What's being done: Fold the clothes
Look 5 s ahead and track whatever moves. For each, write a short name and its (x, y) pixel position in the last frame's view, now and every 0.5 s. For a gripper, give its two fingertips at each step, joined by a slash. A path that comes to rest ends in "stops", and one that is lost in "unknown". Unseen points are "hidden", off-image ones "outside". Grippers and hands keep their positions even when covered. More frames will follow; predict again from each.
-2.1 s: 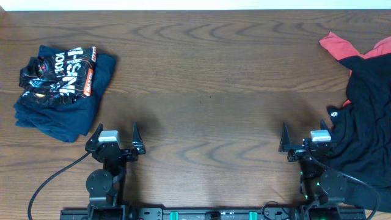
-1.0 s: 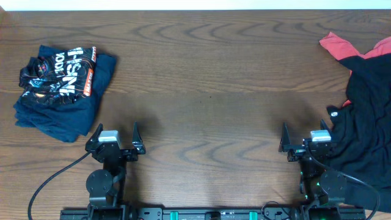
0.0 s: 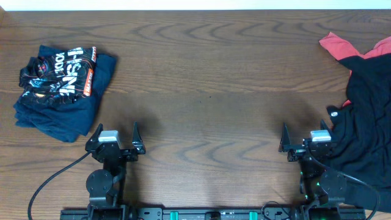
black T-shirt with small white logo: (365, 130) (365, 130) (365, 130) (365, 129) (365, 128) (365, 127) (364, 126) (359, 120) (338, 106) (325, 101) (307, 101)
coral red shirt: (364, 101) (364, 101) (364, 101) (364, 101) (361, 103) (360, 103) (359, 103) (356, 101) (345, 100) stops
robot's left gripper: (102, 126)/(135, 124) (102, 126)/(135, 124) (108, 127)/(139, 124) (109, 120)/(140, 116) (123, 119)/(152, 117) stops
robot's right gripper: (284, 124)/(319, 121) (284, 124)/(319, 121) (286, 123)/(319, 122) (296, 114)/(330, 119) (311, 126)/(342, 141) (329, 143)/(340, 150) (334, 145)/(334, 145) (345, 91)/(345, 91) (300, 71)/(300, 71) (284, 63)/(284, 63) (225, 79)/(225, 79)

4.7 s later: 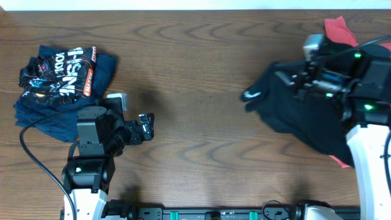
black T-shirt with small white logo: (322, 100) (300, 101) (290, 104) (286, 102) (282, 99) (276, 97) (266, 95) (257, 95) (248, 97) (240, 99) (238, 100)
coral red shirt: (347, 98) (344, 97) (343, 97) (340, 98) (338, 100) (333, 102) (324, 102) (315, 104) (309, 109) (303, 114) (302, 115)
robot's left gripper: (124, 117)/(152, 115) (124, 117)/(152, 115) (125, 118)/(153, 115) (162, 107)/(188, 109) (211, 113)/(221, 115) (178, 82)/(179, 82) (163, 85)/(164, 85) (162, 88)/(162, 88) (138, 87)/(139, 87) (136, 93)/(136, 93) (136, 96)/(137, 96)
robot's right gripper: (266, 70)/(266, 70) (206, 78)/(206, 78) (213, 64)/(237, 52) (292, 88)/(322, 95) (310, 100)/(340, 112) (332, 116)/(333, 116) (301, 124)/(301, 124) (327, 124)/(327, 124) outside (327, 62)/(330, 62) (279, 45)/(279, 45)

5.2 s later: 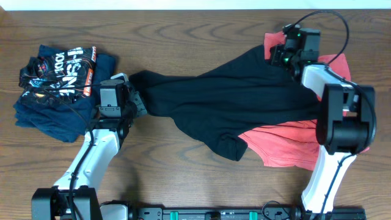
black T-shirt with small white logo: (238, 100) (238, 100) (238, 100) (238, 100) (238, 100) (238, 100) (233, 99) (227, 99) (227, 99) (223, 98) (216, 95)
coral red shirt: (302, 115) (304, 116) (312, 132) (319, 138) (321, 139) (321, 139) (328, 137) (337, 134) (353, 142) (357, 144) (357, 144)
robot's left gripper: (137, 99)/(137, 99) (137, 100)/(137, 99) (132, 94)/(133, 94) (131, 94)/(132, 94) (131, 95)/(132, 94) (131, 95)/(132, 94) (131, 95)/(132, 94) (131, 95)/(132, 94) (131, 95)/(132, 94) (131, 90)/(131, 89) (118, 60)/(137, 54)
robot's right gripper: (271, 50)/(271, 50) (288, 60)/(288, 60) (360, 96)/(360, 96) (370, 95)/(375, 98) (293, 110)/(300, 112) (264, 137)/(281, 140) (275, 139)/(275, 139) (375, 105)/(375, 105) outside outside (318, 85)/(327, 87)

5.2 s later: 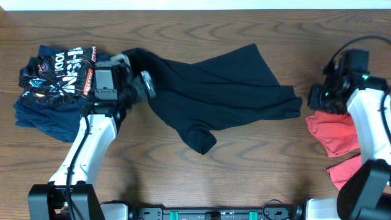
black T-shirt with small white logo: (211, 93) (210, 93) (210, 93) (210, 93) (209, 94) (206, 97) (202, 103) (201, 101) (200, 98) stops
coral red shirt: (357, 144) (359, 146) (360, 151) (360, 151) (360, 151) (360, 151) (362, 147) stops
robot's left gripper: (129, 90)/(154, 81) (152, 121)/(176, 112) (157, 125)/(181, 118) (159, 129)/(183, 122) (174, 139)/(197, 130) (172, 151)/(172, 151) (150, 153)/(150, 153) (141, 158)/(141, 158) (142, 118)/(142, 118) (140, 122)/(140, 122) (144, 116)/(144, 116)
robot's right gripper: (309, 104)/(316, 106) (307, 127)/(318, 130) (368, 146)/(369, 147) (365, 146)/(370, 151) (341, 114)/(347, 118) (317, 109)/(320, 110) (276, 124)/(282, 126) (273, 125)/(273, 125) (289, 79)/(289, 79) (290, 87)/(290, 87) (291, 83)/(291, 83)

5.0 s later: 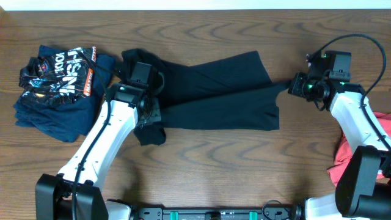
black T-shirt with small white logo: (199, 96) (200, 94) (200, 94) (200, 94) (199, 94) (199, 94) (199, 93) (215, 103) (227, 110) stops
robot's left gripper: (144, 116)/(144, 116) (147, 101)/(147, 101) (146, 105)/(146, 105) (146, 105)/(146, 105) (146, 105)/(146, 105) (146, 105)/(146, 105) (145, 110)/(145, 110) (165, 139)/(169, 139) (163, 149)/(182, 148) (161, 159)/(178, 157) (173, 166)/(189, 164)
robot's right gripper: (291, 83)/(291, 83) (277, 86)/(285, 89) (268, 108)/(276, 110) (255, 113)/(264, 115) (256, 111)/(265, 112) (260, 109)/(260, 109) (266, 111)/(266, 111) (311, 137)/(311, 137) (329, 140)/(329, 140) stops

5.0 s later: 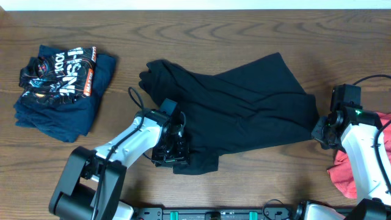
black T-shirt with small white logo: (228, 111) (226, 111) (228, 98) (230, 84) (276, 104) (307, 121) (307, 122) (307, 122) (299, 117) (285, 109) (272, 100)
robot's left gripper: (173, 166)/(189, 164) (184, 169)/(184, 169) (166, 131)/(166, 131) (123, 57)/(123, 56) (101, 18)/(102, 18) (177, 71)/(177, 71) (236, 116)/(239, 116) (262, 137)/(263, 138) (238, 113)/(239, 114) (187, 80)/(196, 81) (208, 72)/(222, 76)
robot's right gripper: (328, 139)/(328, 139) (328, 140)/(328, 140) (326, 130)/(326, 130) (364, 82)/(364, 82) outside (377, 61)/(377, 61) (379, 63)/(379, 63) (379, 64)/(379, 64) (375, 74)/(375, 74) (371, 81)/(371, 81) (371, 81)/(371, 81)

